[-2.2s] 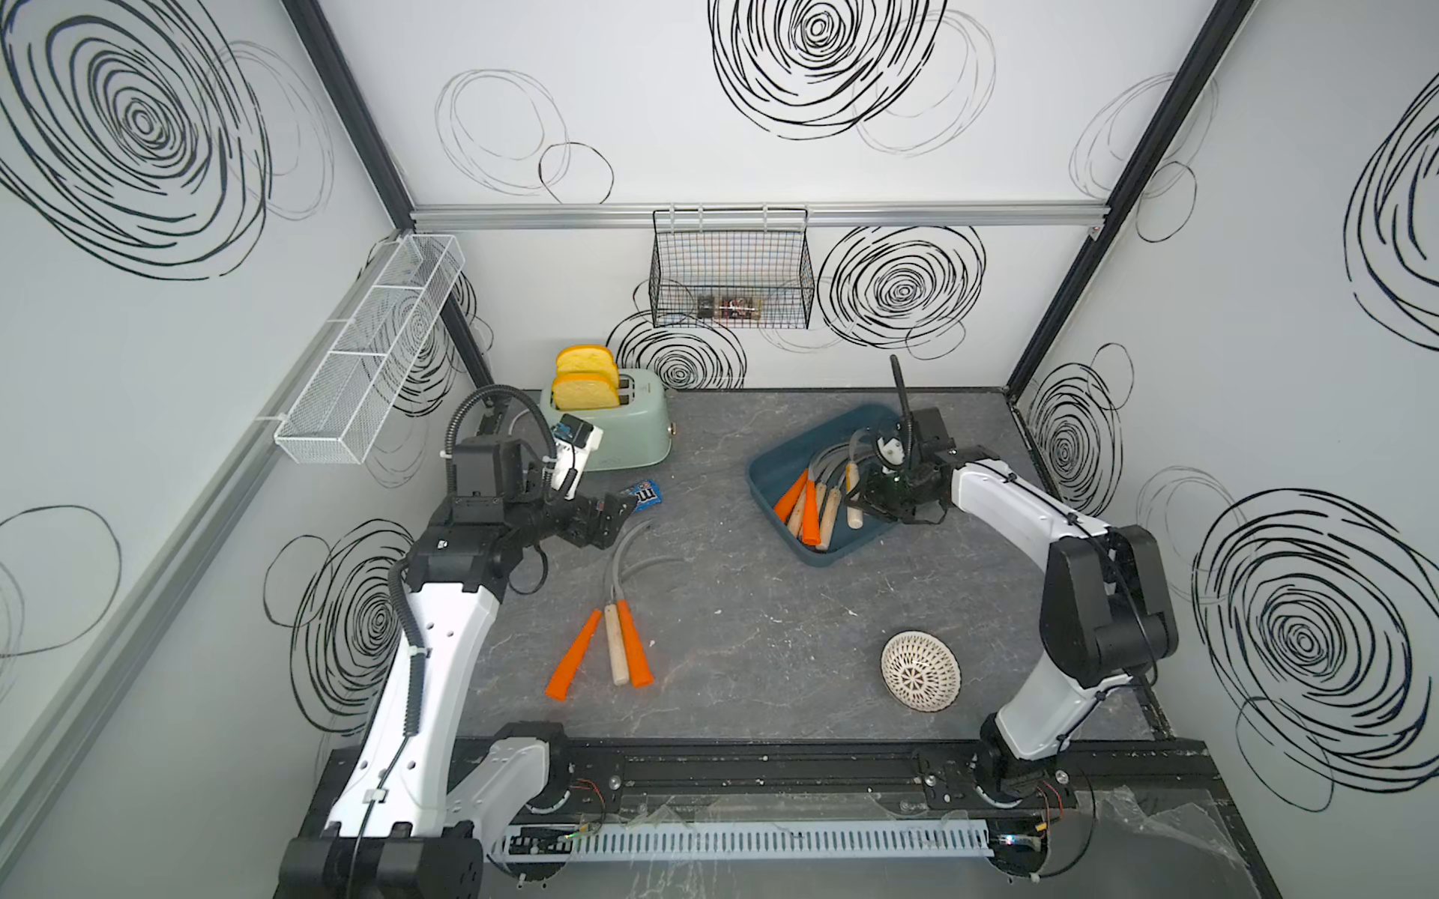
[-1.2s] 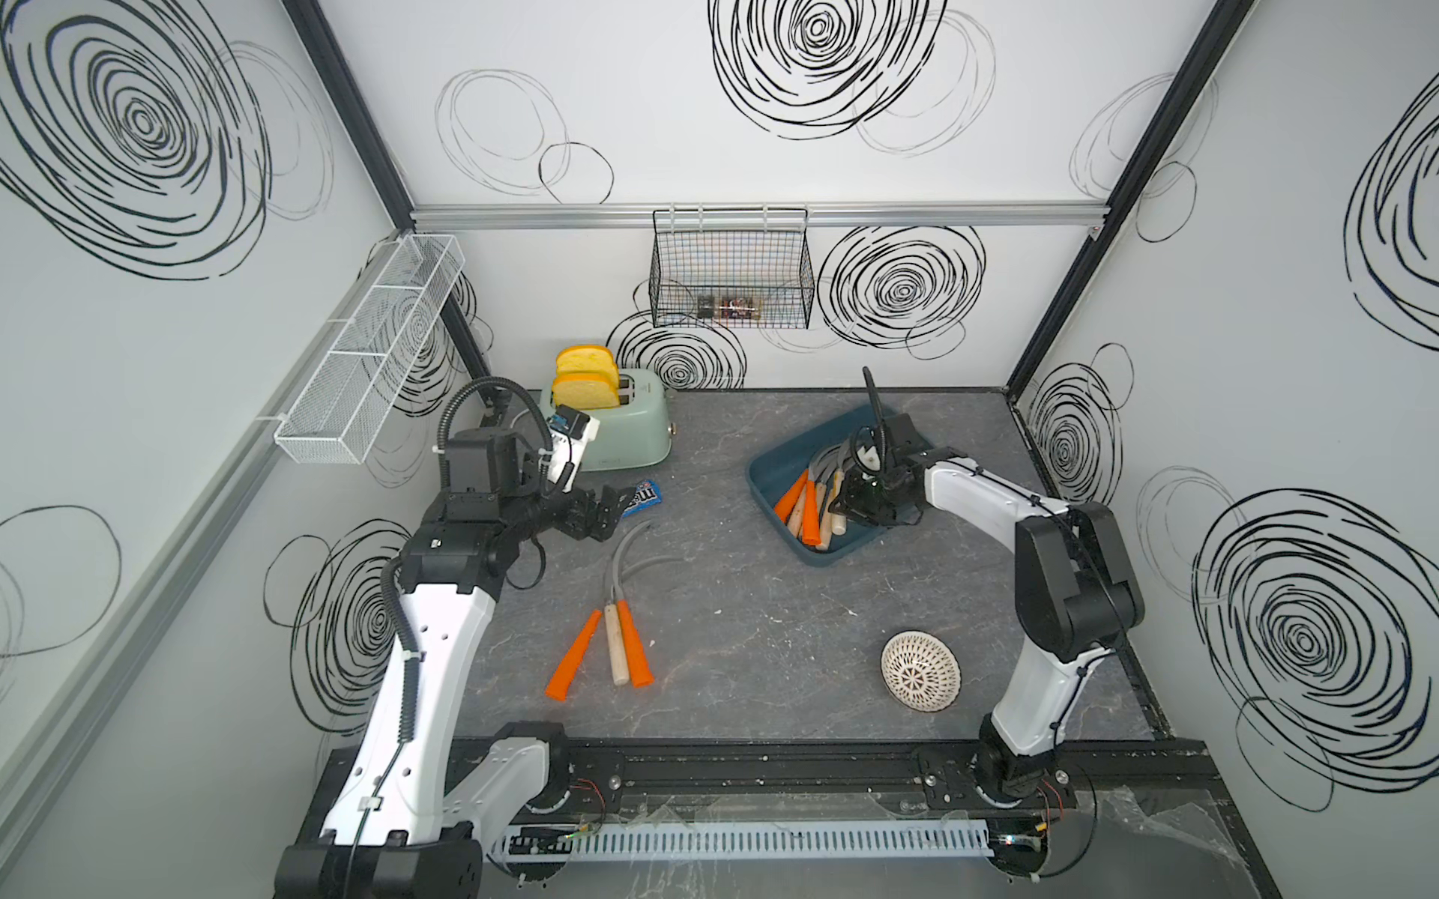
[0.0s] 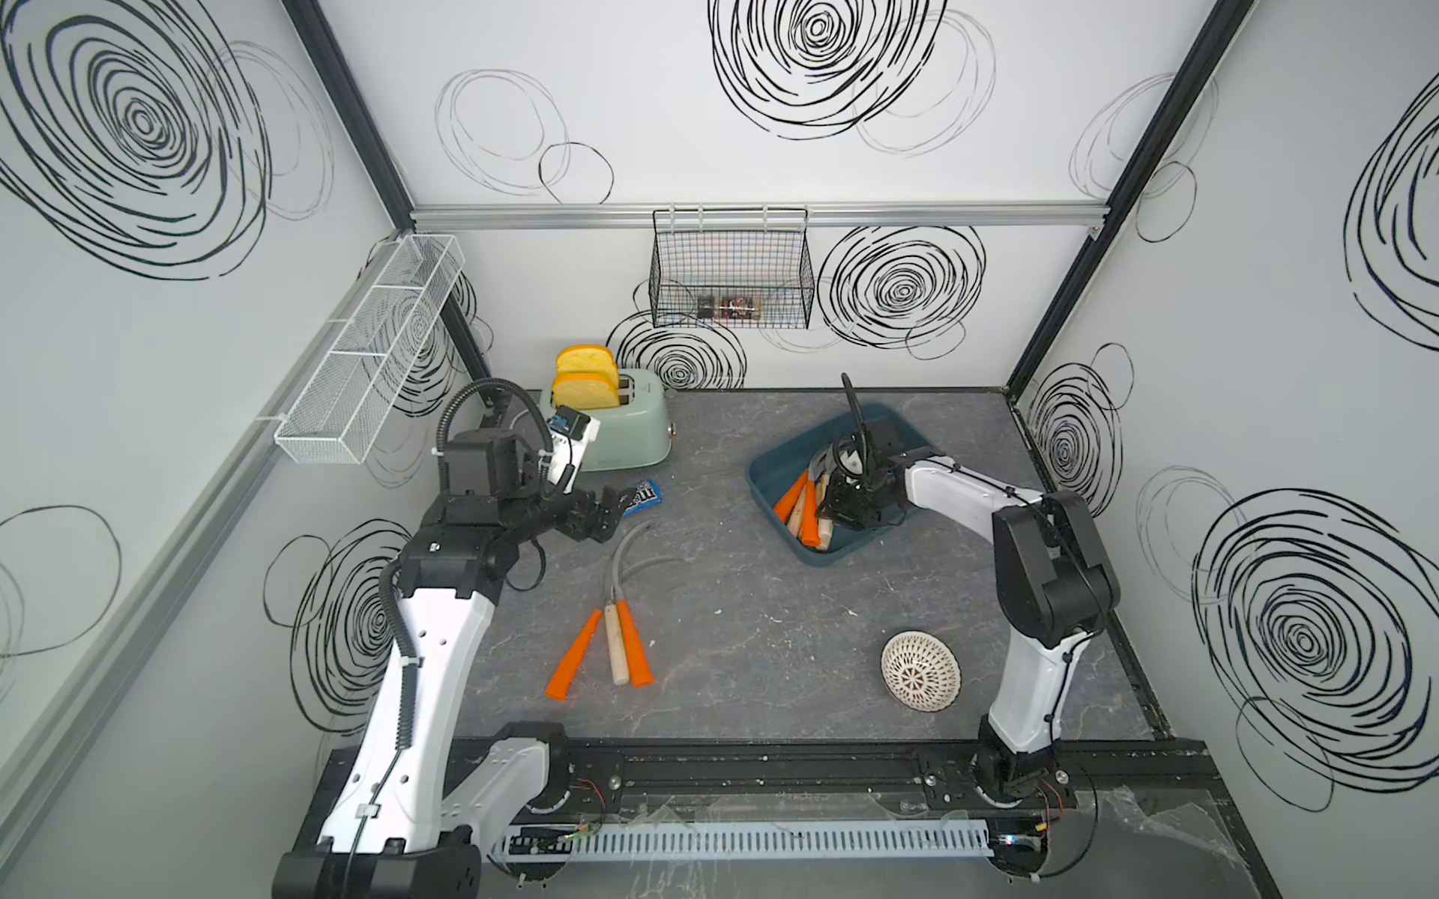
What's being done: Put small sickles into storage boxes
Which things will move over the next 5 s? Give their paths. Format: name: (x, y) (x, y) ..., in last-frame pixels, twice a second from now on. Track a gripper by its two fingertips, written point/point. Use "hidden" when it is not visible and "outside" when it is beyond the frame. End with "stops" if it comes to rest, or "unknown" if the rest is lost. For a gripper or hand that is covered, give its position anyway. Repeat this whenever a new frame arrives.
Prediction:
robot's left gripper: (581, 465)/(634, 492) (581, 465)/(634, 492) (548, 461)/(606, 476) (514, 490)/(572, 492) (514, 507)/(575, 516) (508, 517)/(562, 523) (496, 519)/(557, 523) stops
robot's right gripper: (815, 515)/(826, 520) (814, 516)/(828, 523) (811, 488)/(827, 492) (734, 550)/(751, 544) (689, 625)/(706, 614) (654, 663)/(671, 649) (627, 678)/(645, 662) (634, 682)/(652, 665) (637, 688)/(655, 670) (647, 673)/(665, 656) (680, 649)/(699, 633)

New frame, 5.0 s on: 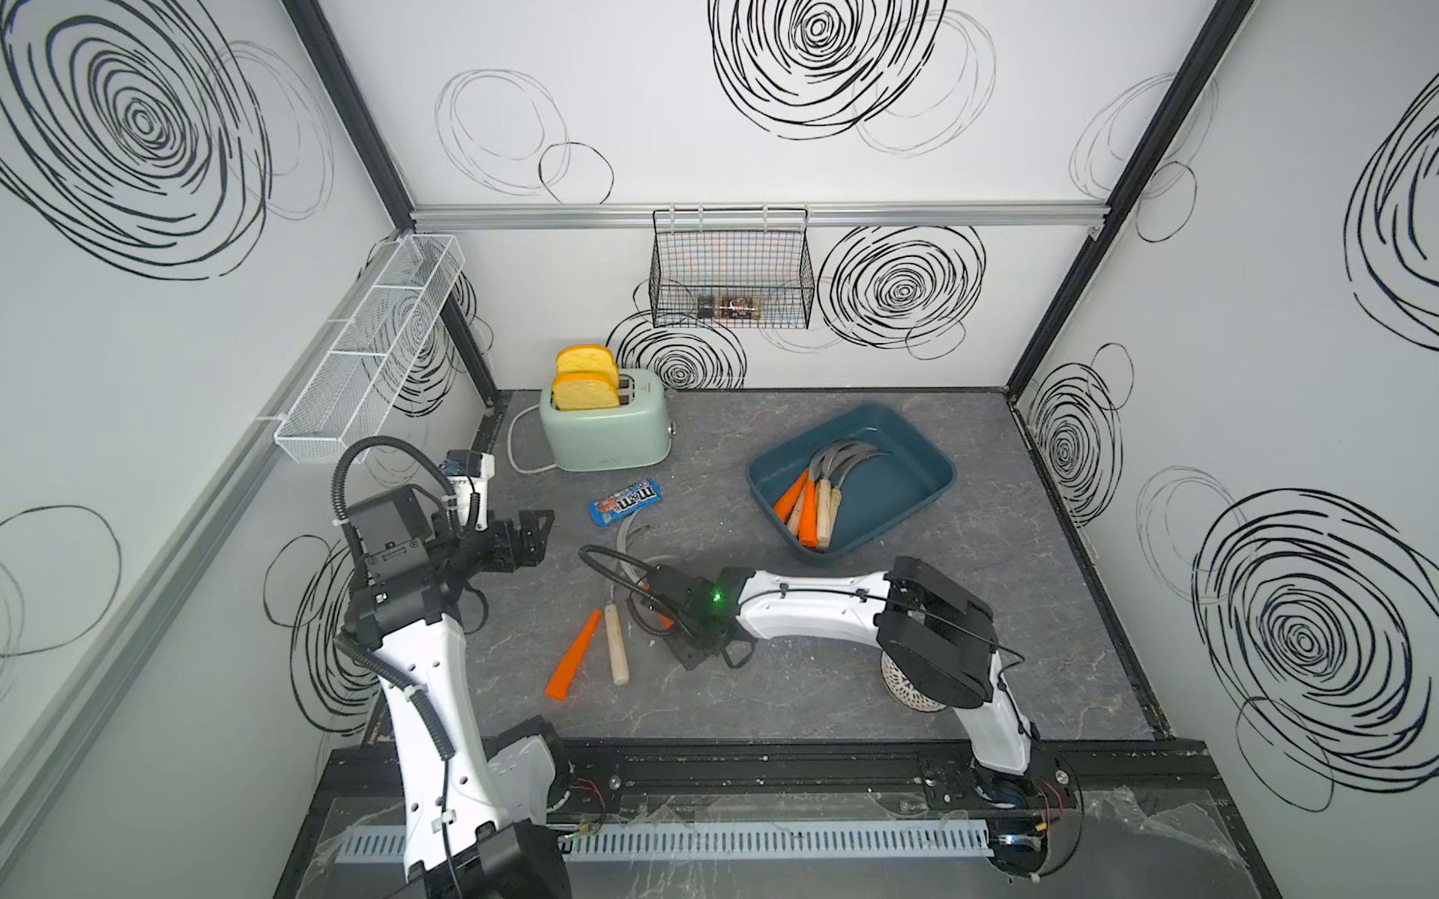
robot's right gripper: (680, 649)/(699, 633) (679, 646)/(699, 626) (667, 630)/(687, 611) (668, 635)/(686, 617) (666, 634)/(682, 617) (668, 632)/(681, 619) (670, 629)/(681, 619) (672, 629)/(682, 619) (685, 634)/(695, 623) (696, 632)/(706, 621) (699, 623)/(709, 612)

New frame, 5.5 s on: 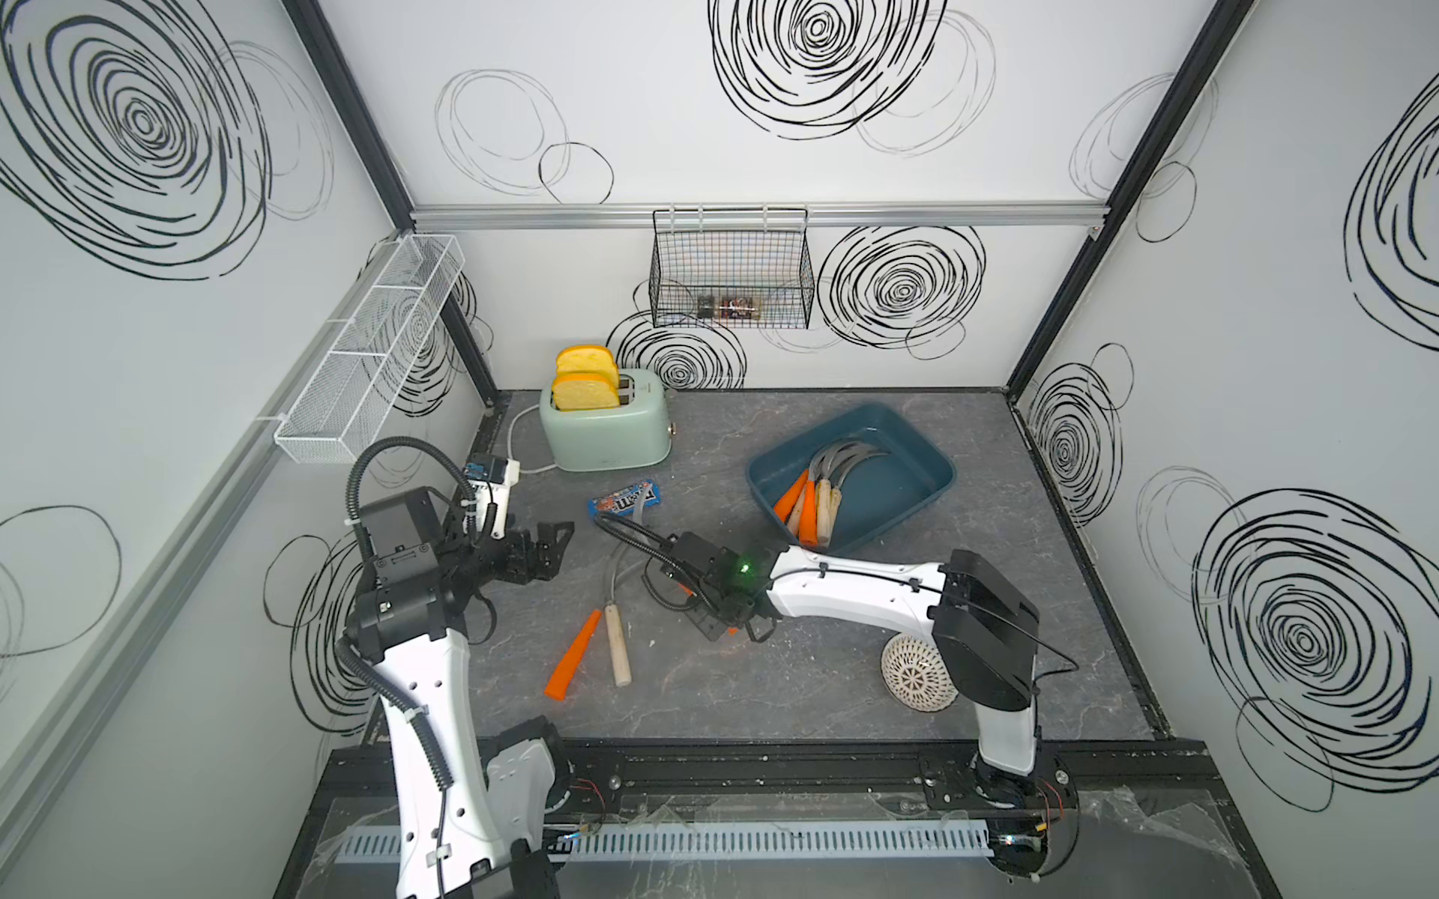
orange-handled sickle: (677, 569) (700, 538) (746, 498) (804, 477) (835, 481) (847, 484) (850, 485) (851, 487) stops
robot's left gripper: (514, 517)/(572, 527) (537, 511)/(594, 525) (577, 490)/(629, 514) (603, 487)/(652, 516) (608, 488)/(656, 519) (624, 492)/(669, 526) stops
robot's right gripper: (704, 610)/(715, 599) (720, 587)/(731, 577) (758, 538)/(771, 532) (812, 513)/(824, 510) (835, 520)/(847, 520) (845, 505)/(857, 508) (844, 503)/(855, 508) (843, 509)/(854, 514) (838, 508)/(848, 514) stops

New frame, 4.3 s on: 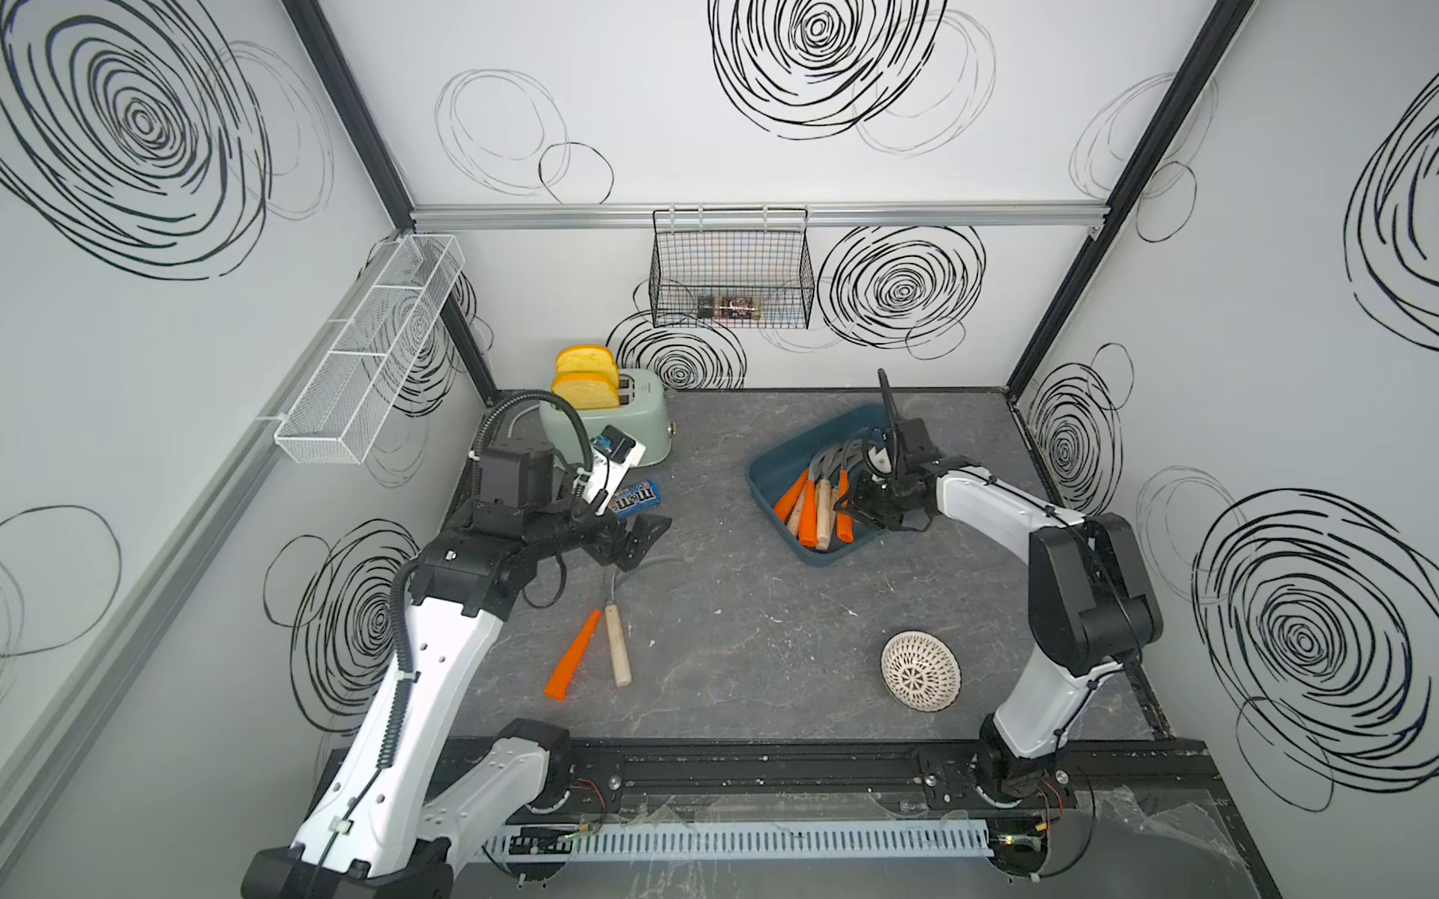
robot's left gripper: (622, 484)/(669, 523) (621, 484)/(668, 522) (618, 487)/(666, 525) (617, 489)/(664, 527) (608, 486)/(658, 523) (571, 499)/(626, 524) (552, 512)/(609, 533) (518, 527)/(580, 533) (486, 531)/(548, 531) (496, 542)/(553, 551) (482, 542)/(540, 550)
robot's right gripper: (836, 508)/(846, 515) (829, 510)/(839, 516) (827, 511)/(838, 517) (825, 512)/(840, 519) (834, 504)/(849, 510) (823, 483)/(841, 482) (815, 523)/(840, 516) (749, 576)/(772, 564) (670, 622)/(693, 606) (637, 635)/(660, 621) (617, 660)/(639, 644)

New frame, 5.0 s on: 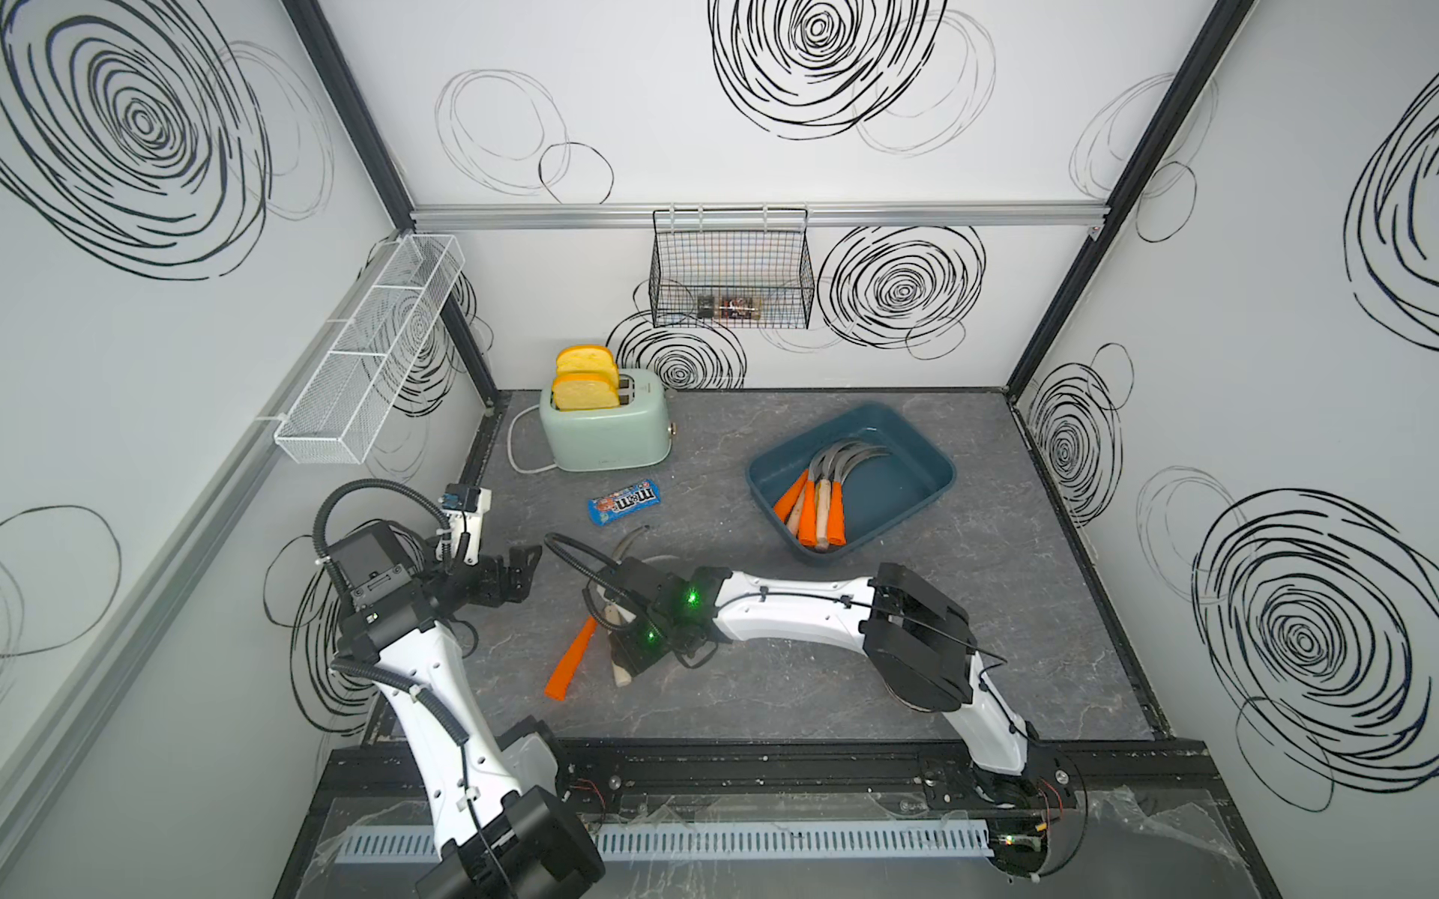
wooden-handled sickle: (618, 609) (618, 607) (616, 605) (612, 603) (612, 602) (612, 602) (612, 602) (618, 602) (631, 600) (644, 600) (651, 598)
robot's right gripper: (615, 661)/(638, 644) (613, 664)/(636, 645) (619, 661)/(641, 642) (635, 652)/(645, 642) (634, 653)/(646, 641) (635, 652)/(647, 641) (636, 651)/(646, 641) (639, 649)/(649, 639) (658, 646)/(667, 637) (669, 645)/(679, 636) (677, 638)/(687, 629)

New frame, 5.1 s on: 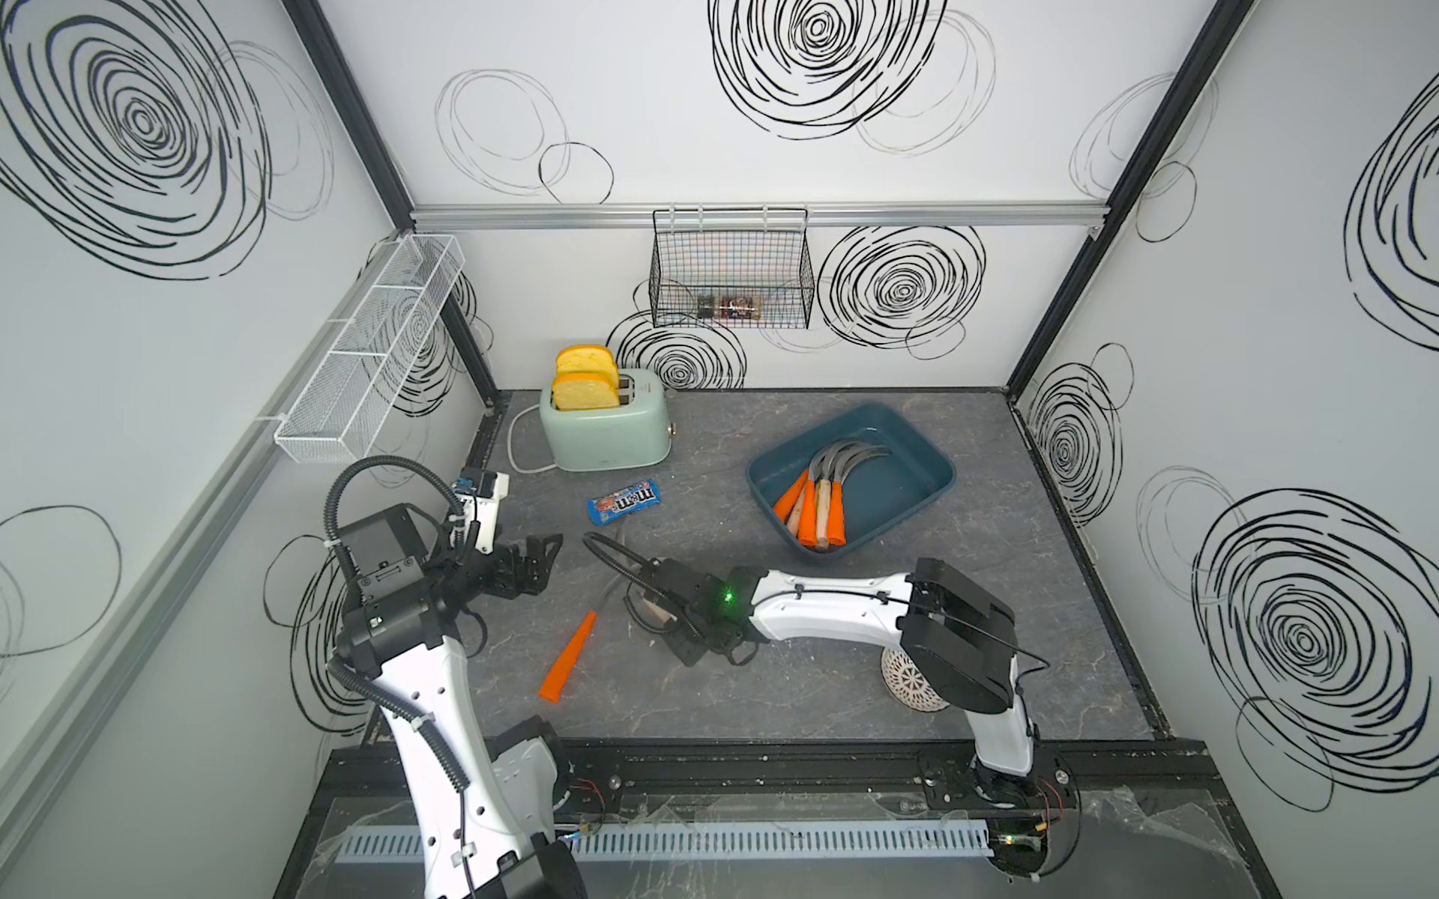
wooden-handled sickle: (652, 598) (663, 591) (682, 574) (722, 545) (771, 514) (820, 483) (838, 479) (841, 484) (843, 489) stops
robot's left gripper: (502, 527)/(560, 539) (512, 526)/(570, 542) (532, 525)/(588, 545) (556, 515)/(610, 540) (594, 513)/(643, 544) (603, 512)/(651, 546) (599, 512)/(648, 547) (583, 511)/(636, 542) (581, 509)/(635, 539) (578, 507)/(632, 537) (569, 506)/(625, 533)
robot's right gripper: (677, 636)/(687, 626) (687, 629)/(696, 620) (703, 613)/(713, 605) (719, 588)/(730, 581) (765, 560)/(776, 555) (819, 519)/(829, 519) (836, 514)/(847, 515) (834, 517)/(844, 519) (837, 516)/(847, 520) (832, 520)/(841, 523) (822, 512)/(838, 518)

